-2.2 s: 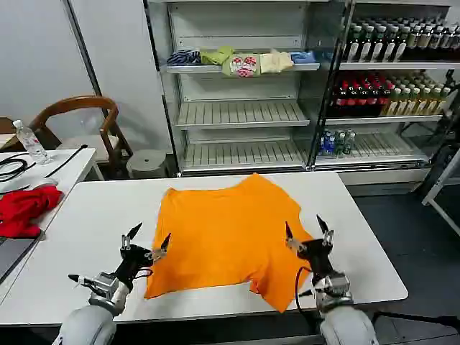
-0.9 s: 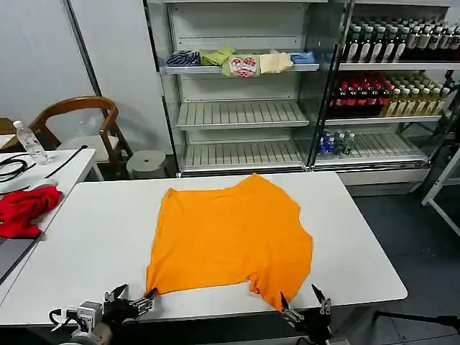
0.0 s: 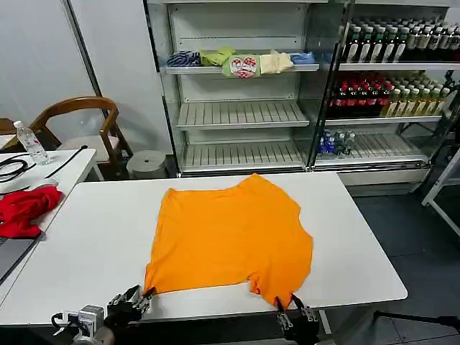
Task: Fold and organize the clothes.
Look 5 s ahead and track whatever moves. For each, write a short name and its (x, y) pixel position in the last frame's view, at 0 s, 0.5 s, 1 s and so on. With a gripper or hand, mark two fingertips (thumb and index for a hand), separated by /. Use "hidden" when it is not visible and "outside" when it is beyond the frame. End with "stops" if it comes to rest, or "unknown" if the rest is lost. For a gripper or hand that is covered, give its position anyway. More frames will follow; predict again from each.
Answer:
orange t-shirt: (232, 237) (232, 236) (232, 233) (231, 227) (231, 221) (231, 218) (231, 218) (231, 218) (231, 219) (232, 228) (228, 245)
robot's left gripper: (145, 289)/(146, 289) (150, 282)/(150, 282) (157, 255)/(157, 255) (162, 230)/(162, 230) (160, 222)/(160, 222) (148, 219)/(168, 221) (146, 228)/(167, 230) (157, 241)/(158, 241) (158, 249)/(158, 249) (158, 258)/(158, 258) (142, 279)/(142, 279)
robot's right gripper: (284, 298)/(284, 298) (284, 285)/(284, 285) (285, 252)/(285, 252) (285, 227)/(285, 227) (283, 215)/(283, 215) (274, 211)/(296, 206) (288, 221)/(310, 217) (303, 240)/(303, 240) (301, 245)/(301, 245) (304, 256)/(304, 256) (296, 275)/(320, 268)

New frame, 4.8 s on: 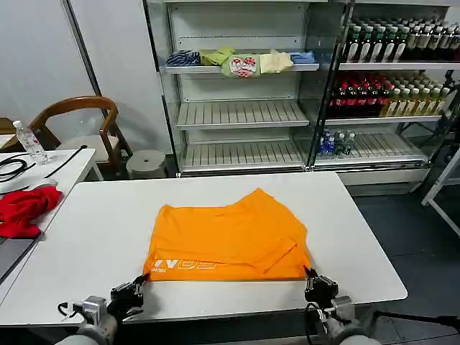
orange t-shirt: (230, 241) (224, 254) (224, 254) (224, 254) (224, 254) (224, 254) (224, 254) (224, 255) (224, 258) (224, 263) (225, 267)
robot's left gripper: (147, 272)/(148, 272) (122, 284)/(148, 291) (140, 249)/(165, 257) (147, 217)/(169, 222) (150, 209)/(170, 214) (145, 211)/(165, 214) (155, 215)/(156, 215) (157, 216)/(157, 216) (153, 220)/(153, 220) (152, 232)/(152, 232) (150, 242)/(151, 243)
robot's right gripper: (306, 267)/(306, 267) (302, 270)/(328, 262) (295, 225)/(320, 218) (267, 200)/(289, 194) (251, 198)/(271, 192) (244, 199)/(263, 194) (255, 198)/(255, 198) (256, 198)/(256, 198) (260, 198)/(260, 198) (270, 214)/(270, 214) (275, 229)/(275, 229)

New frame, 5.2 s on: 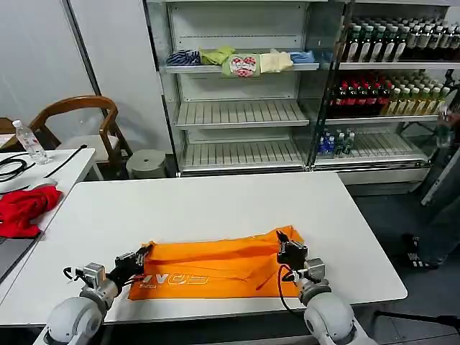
orange t-shirt: (226, 268) (226, 269) (226, 269) (226, 269) (226, 269) (226, 269) (226, 269) (226, 269) (197, 267) (168, 266) (158, 264)
clear water bottle: (446, 129) (421, 128) (399, 165) (393, 178) (390, 176) (388, 177) (390, 184) (393, 184) (393, 184) (393, 185) (389, 182)
hand on the left: outside outside (349, 142)/(351, 134) (358, 146)/(358, 140) (371, 154)/(370, 149) (377, 158)/(375, 154) (349, 147)/(351, 141) (339, 151)/(341, 145) (341, 149)/(344, 143) (343, 147)/(346, 141) (351, 150)/(354, 145)
hand on the right: outside (406, 151)/(399, 154) (400, 170)/(393, 173) (395, 181)/(388, 184) (391, 178)/(384, 182) (388, 177)/(382, 181) (387, 183)/(381, 188) (390, 184)/(383, 188) (391, 183)/(384, 187) (392, 182)/(385, 187) (390, 180)/(383, 184)
robot's left gripper: (151, 244)/(151, 244) (150, 245)/(151, 245) (151, 248)/(151, 248) (138, 247)/(160, 253) (133, 243)/(156, 248) (132, 253)/(156, 252) (143, 262)/(143, 262) (150, 266)/(150, 266) (131, 258)/(131, 258) (75, 245)/(75, 245) (95, 237)/(95, 237)
robot's right gripper: (278, 232)/(278, 232) (282, 230)/(282, 230) (279, 235)/(279, 235) (270, 252)/(293, 245) (276, 254)/(300, 247) (288, 257)/(314, 252) (288, 262)/(313, 257) (287, 263)/(313, 258) (287, 259)/(313, 254) (286, 255)/(311, 249) (290, 255)/(316, 250)

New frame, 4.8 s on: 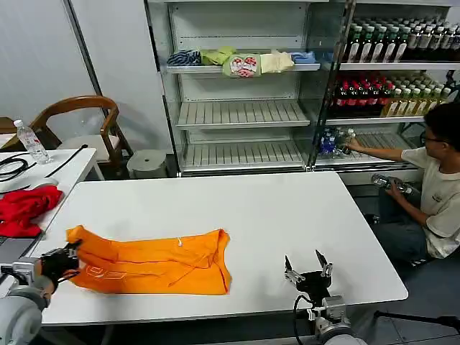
orange t-shirt: (151, 265) (168, 264) (182, 264) stops
clear water bottle: (393, 185) (383, 177) (372, 166) (362, 142) (351, 143) stops
hand on the left: (344, 145)/(348, 139) (362, 158)/(363, 153) (374, 165)/(373, 160) (359, 144)/(363, 138) (348, 145)/(351, 140) (407, 147)/(408, 151) (421, 155)/(423, 161) outside outside outside outside
hand on the right: (393, 182)/(386, 187) (386, 177)/(378, 180) (379, 179)/(372, 181) (374, 209)/(368, 213) (385, 208)/(379, 211) outside outside outside outside outside outside
robot's left gripper: (74, 241)/(74, 241) (134, 237)/(134, 237) (174, 240)/(174, 240) (189, 237)/(189, 237) (189, 238)/(212, 240) (204, 235)/(227, 236) (151, 234)/(175, 234) (132, 248)/(156, 247) (132, 255)/(156, 253) (146, 258)/(147, 258) (154, 261)/(154, 261)
robot's right gripper: (287, 255)/(313, 250) (299, 256)/(325, 251) (309, 258)/(336, 254) (312, 258)/(339, 255) (310, 257)/(337, 253) (308, 254)/(335, 251) (306, 249)/(334, 245) (306, 251)/(334, 247) (305, 249)/(332, 246) (304, 249)/(331, 245) (301, 249)/(328, 245)

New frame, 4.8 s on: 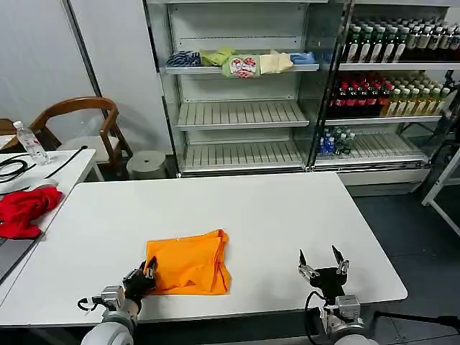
orange t-shirt: (187, 265) (177, 263) (141, 260) (89, 256) (63, 255) (134, 261) (169, 253) (189, 251) (198, 251) (204, 253) (210, 255)
robot's left gripper: (151, 261)/(151, 261) (152, 254)/(153, 254) (131, 238)/(131, 238) (76, 236)/(76, 236) (51, 216)/(51, 216) (154, 239)/(155, 239) (195, 230)/(195, 230) (216, 227)/(217, 227) (228, 227)/(252, 230) (227, 211)/(251, 213) (135, 208)/(161, 211)
robot's right gripper: (303, 249)/(329, 245) (299, 248)/(326, 244) (297, 246)/(323, 241) (291, 240)/(317, 235) (292, 235)/(318, 231) (306, 240)/(333, 236) (319, 239)/(347, 236) (323, 237)/(352, 234) (329, 235)/(358, 232) (321, 220)/(350, 216) (297, 213)/(324, 208)

